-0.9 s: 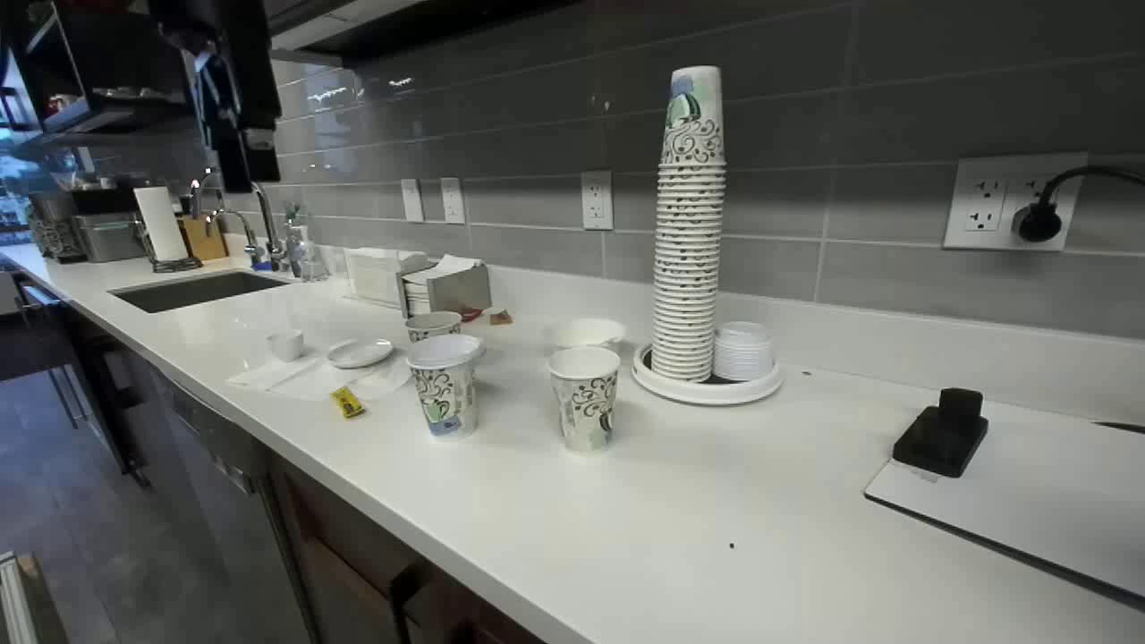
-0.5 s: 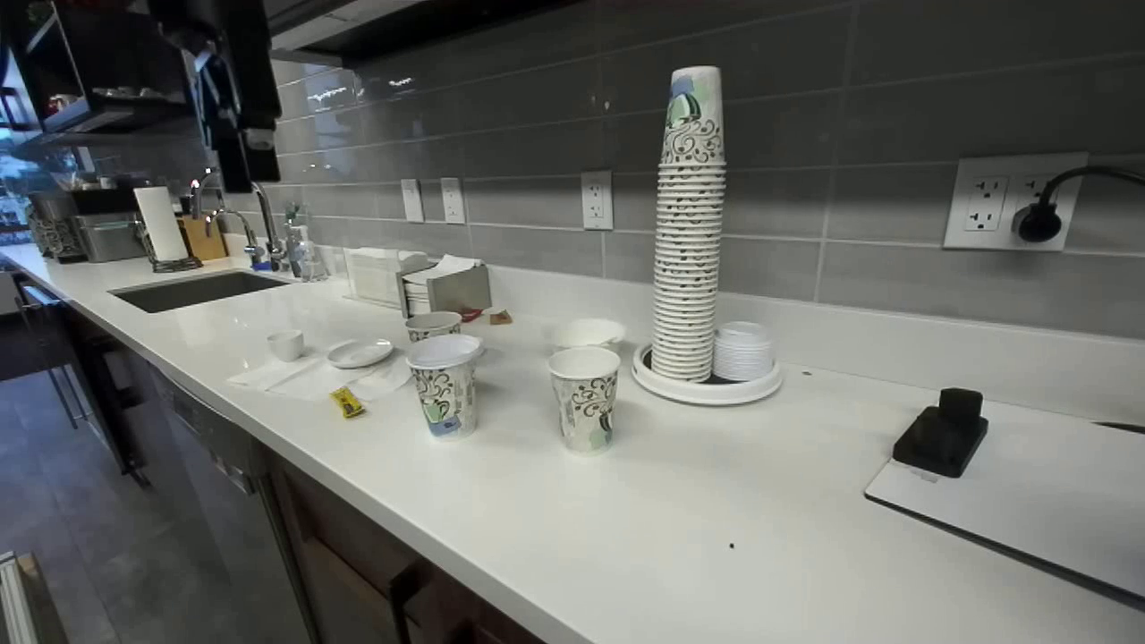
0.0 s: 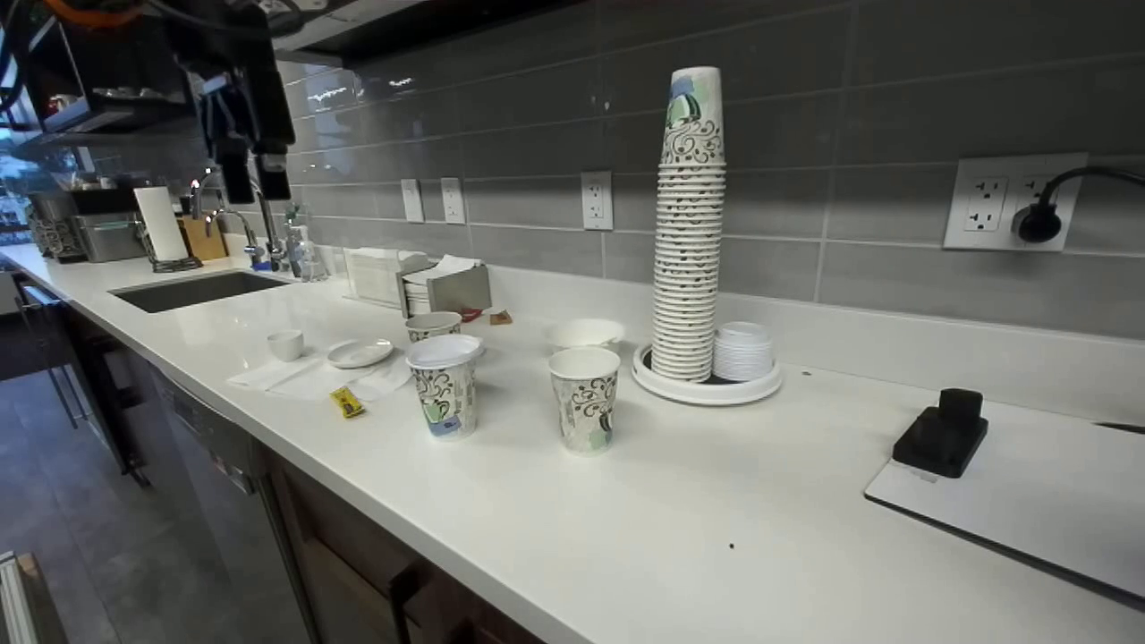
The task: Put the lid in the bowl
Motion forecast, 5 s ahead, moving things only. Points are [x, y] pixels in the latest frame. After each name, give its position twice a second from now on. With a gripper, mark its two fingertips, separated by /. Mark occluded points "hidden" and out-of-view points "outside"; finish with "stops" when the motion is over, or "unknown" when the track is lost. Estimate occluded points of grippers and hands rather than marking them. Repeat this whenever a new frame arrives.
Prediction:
gripper: [278, 200]/[247, 204] [279, 271]/[229, 264] [264, 307]/[212, 300] [277, 304]/[228, 297] [348, 275]/[307, 277] [381, 276]/[343, 278] [401, 277]/[363, 280] [442, 303]/[408, 309] [457, 324]/[428, 329] [459, 335]/[441, 337] [451, 341]/[434, 343]

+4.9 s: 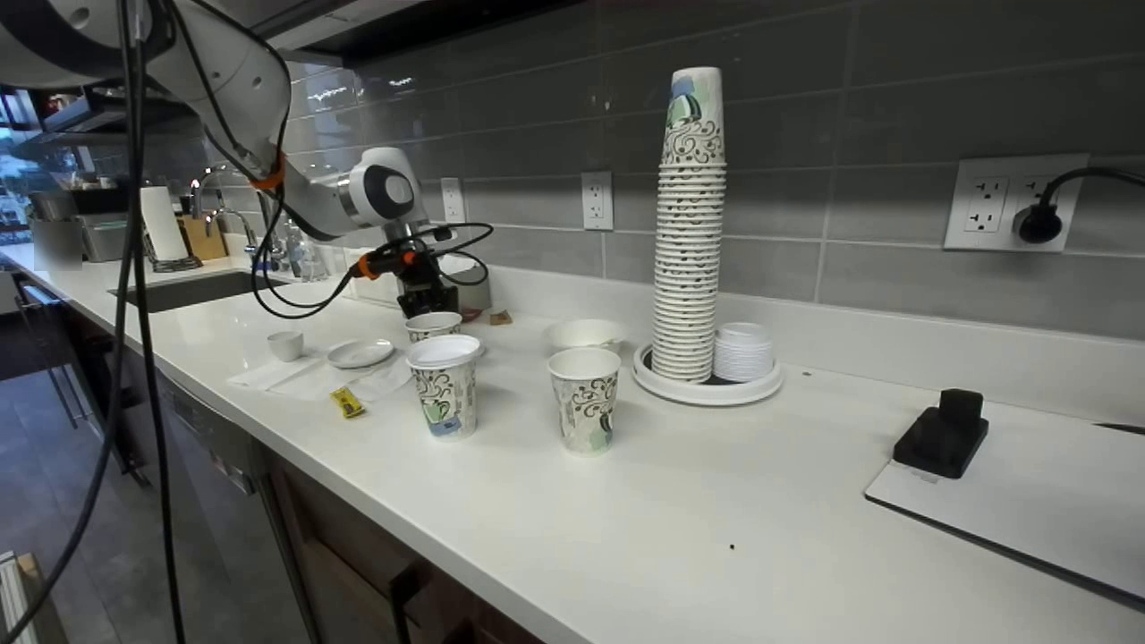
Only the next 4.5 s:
white plastic cup lid: [460, 349] [463, 347] [462, 342] [454, 297] [471, 260] [499, 236] [542, 248] [566, 279] [577, 311] [576, 333]
gripper: [450, 340]/[433, 341] [453, 346]/[441, 347] [449, 344]/[447, 344] [440, 295]/[438, 295] [436, 244]/[434, 244] [492, 230]/[491, 230] [524, 241]/[522, 241] [549, 288]/[547, 288] [575, 291]/[570, 290] [577, 271]/[563, 271]

